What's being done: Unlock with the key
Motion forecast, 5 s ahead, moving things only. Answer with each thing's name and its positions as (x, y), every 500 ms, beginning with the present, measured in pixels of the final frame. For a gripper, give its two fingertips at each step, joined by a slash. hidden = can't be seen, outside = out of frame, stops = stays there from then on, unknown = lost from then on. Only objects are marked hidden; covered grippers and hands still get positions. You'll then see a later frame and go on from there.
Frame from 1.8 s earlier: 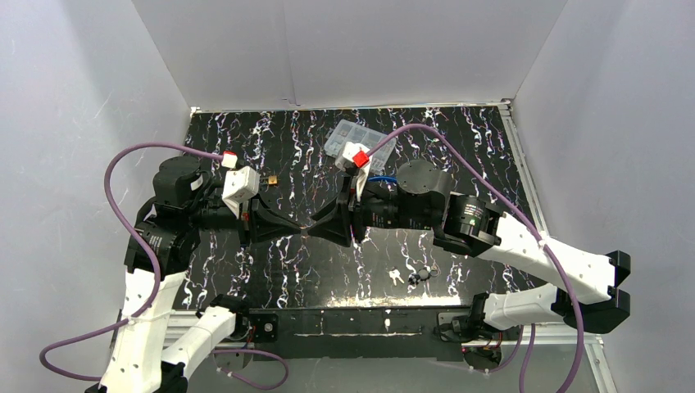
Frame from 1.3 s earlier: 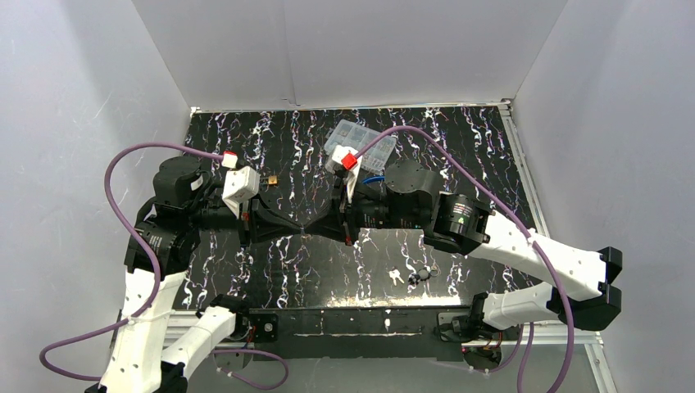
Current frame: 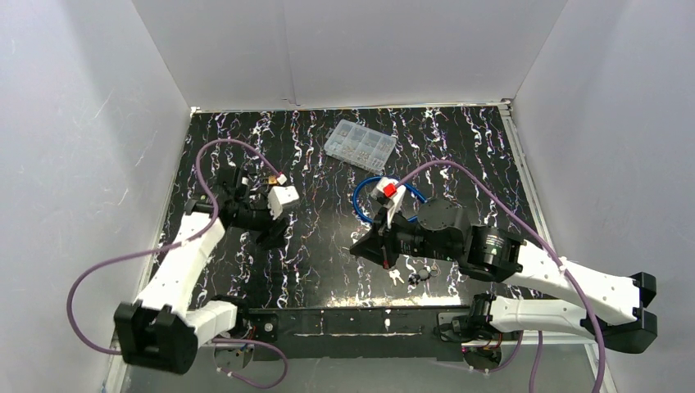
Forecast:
small silver key: (349, 250) (350, 247) (350, 244) (348, 241) (349, 240) (350, 238) (352, 236) (354, 234) (355, 233) (348, 230) (340, 225)
black cable padlock: (277, 233) (277, 233) (277, 233) (277, 233) (277, 233) (277, 233) (277, 234) (281, 241) (290, 250) (287, 227) (282, 205)
left gripper: (281, 243)/(264, 246) (277, 237)/(257, 239) (275, 235)/(253, 236) (276, 239)/(256, 242) (275, 243)/(254, 246) (277, 230)/(254, 233) (281, 234)/(260, 237) (288, 245)/(271, 247) (296, 251)/(286, 255) (288, 225)/(282, 232) (280, 201)/(278, 210)
right gripper: (350, 252)/(351, 249) (351, 249)/(352, 245) (351, 246)/(352, 242) (349, 243)/(350, 240) (350, 242)/(351, 239) (352, 240)/(353, 237) (353, 238)/(354, 235) (355, 236)/(356, 233) (356, 235)/(357, 232) (348, 232)/(350, 229) (340, 227)/(342, 224)

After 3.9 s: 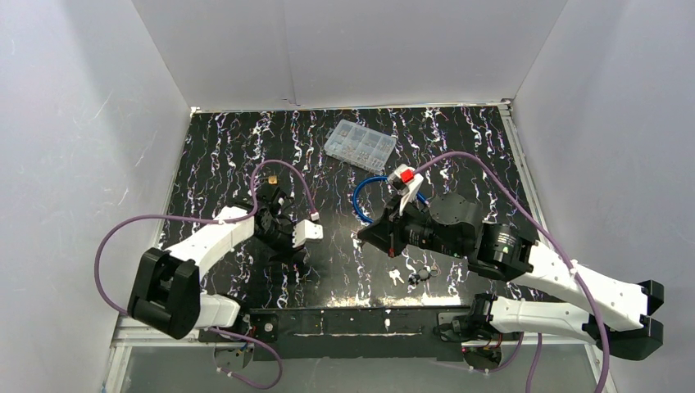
small silver key: (356, 233) (349, 230) (343, 227) (329, 214) (319, 205) (309, 197) (299, 194) (295, 192) (293, 192) stops
black cable padlock: (291, 255) (287, 232) (284, 209) (274, 198) (273, 193) stops
left gripper: (298, 257)/(287, 261) (290, 231)/(283, 237) (282, 205)/(279, 213) (270, 194)/(271, 204) (270, 189)/(270, 198) (270, 184)/(270, 193) stops
right gripper: (357, 236)/(358, 232) (350, 232)/(351, 229) (343, 229)/(344, 226) (330, 216)/(331, 213) (320, 208)/(321, 204) (311, 200)/(312, 196) (301, 196)/(303, 193) (297, 194)/(298, 191) (295, 194)/(296, 191) stops

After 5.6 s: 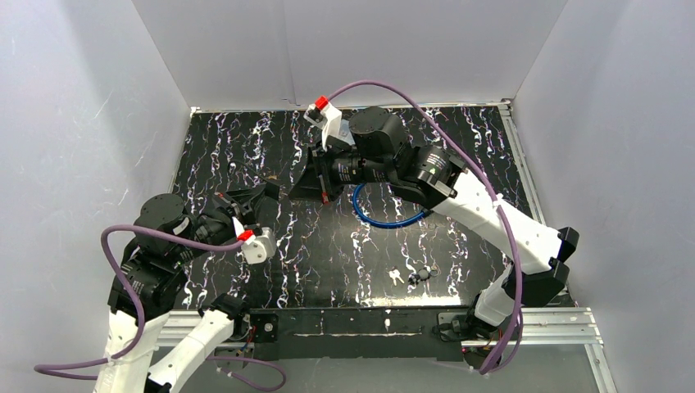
right gripper: (288, 196)/(289, 193) (285, 196)/(287, 193) (283, 197)/(284, 193) (282, 199)/(283, 196) (291, 211)/(293, 204) (301, 203)/(304, 199) (288, 202)/(290, 198) (294, 199)/(296, 195) (293, 201)/(294, 197) (289, 204)/(291, 200) (286, 206)/(288, 201)

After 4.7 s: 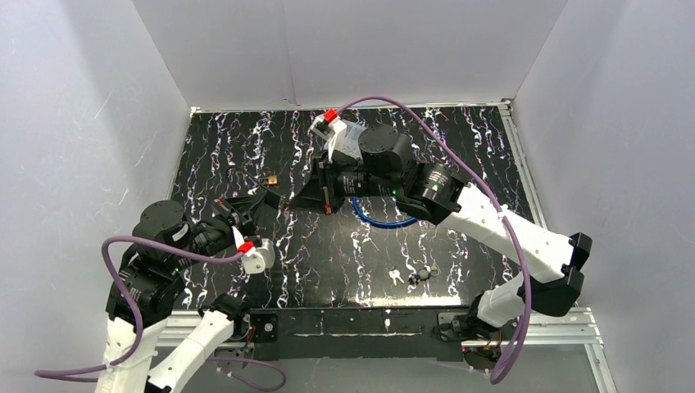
small silver key: (285, 202) (282, 201) (285, 205) (285, 204) hidden hidden hidden (307, 233) hidden hidden hidden
black cable padlock: (269, 198) (267, 197) (270, 199) (270, 199) (270, 198) (272, 199) (285, 208) (291, 219) (289, 222) (281, 226) (278, 228)
left gripper: (264, 193)/(263, 203) (263, 192)/(262, 202) (266, 195)/(264, 205) (266, 194)/(264, 204) (265, 194)/(264, 204) (262, 189)/(266, 210) (254, 184)/(272, 232) (276, 191)/(281, 240) (286, 210)/(287, 236) (283, 222)/(284, 235) (282, 224)/(282, 235)
right gripper: (288, 205)/(289, 201) (285, 206)/(287, 202) (288, 207)/(292, 201) (274, 206)/(276, 196) (272, 204)/(274, 195) (273, 203)/(275, 197) (288, 213)/(289, 207) (292, 225)/(294, 218) (289, 228)/(290, 220) (281, 230)/(284, 222) (281, 235)/(289, 212)

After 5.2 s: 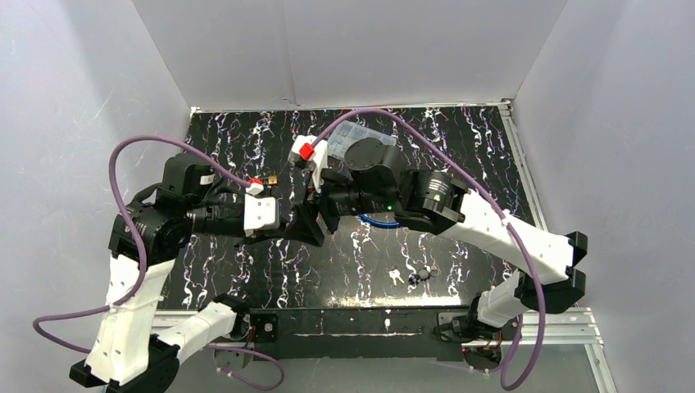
small silver key: hidden (293, 228) (294, 226) (293, 227) (292, 229) (291, 229) (290, 228) (287, 227) (283, 221) (281, 211) (280, 201)
black cable padlock: (278, 228) (277, 229) (278, 228) (278, 228) (277, 230) (276, 231) (275, 231) (273, 229) (269, 222) (267, 211) (265, 200)
left gripper: (281, 225)/(281, 235) (282, 225)/(282, 234) (285, 223)/(285, 233) (285, 224)/(285, 234) (283, 226)/(283, 236) (283, 227)/(283, 236) (281, 227)/(281, 237) (278, 225)/(278, 234) (273, 218)/(273, 226) (271, 207)/(271, 216) (270, 195)/(270, 205)
right gripper: (282, 237)/(292, 207) (301, 234)/(310, 207) (299, 227)/(306, 208) (295, 229)/(302, 210) (293, 235)/(302, 213) (290, 235)/(298, 214) (287, 233)/(295, 216) (288, 229)/(291, 222) (285, 222)/(286, 217) (287, 216)/(288, 211) (289, 211)/(292, 205)

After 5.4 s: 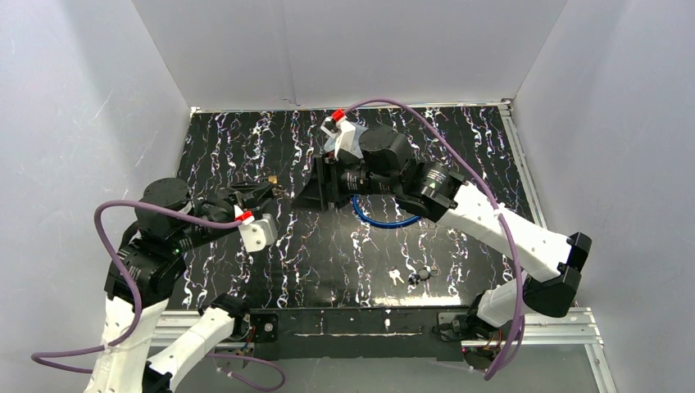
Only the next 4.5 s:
small silver key: (279, 193) (281, 192) (284, 203) (287, 215) (287, 217) (286, 217) (284, 218) stops
black cable padlock: (264, 192) (265, 194) (268, 205) (272, 216) (272, 218) stops
left gripper: (269, 187)/(269, 198) (269, 188)/(270, 198) (272, 200)/(273, 209) (275, 212)/(275, 221) (275, 214)/(275, 223) (274, 214)/(274, 223) (273, 214)/(273, 223) stops
right gripper: (291, 207)/(294, 201) (313, 213)/(316, 206) (303, 213)/(306, 207) (294, 214)/(297, 207) (294, 219)/(297, 212) (294, 222)/(296, 216) (291, 222)/(292, 218) (285, 225)/(286, 220) (292, 227)/(297, 213) (289, 225)/(296, 205)

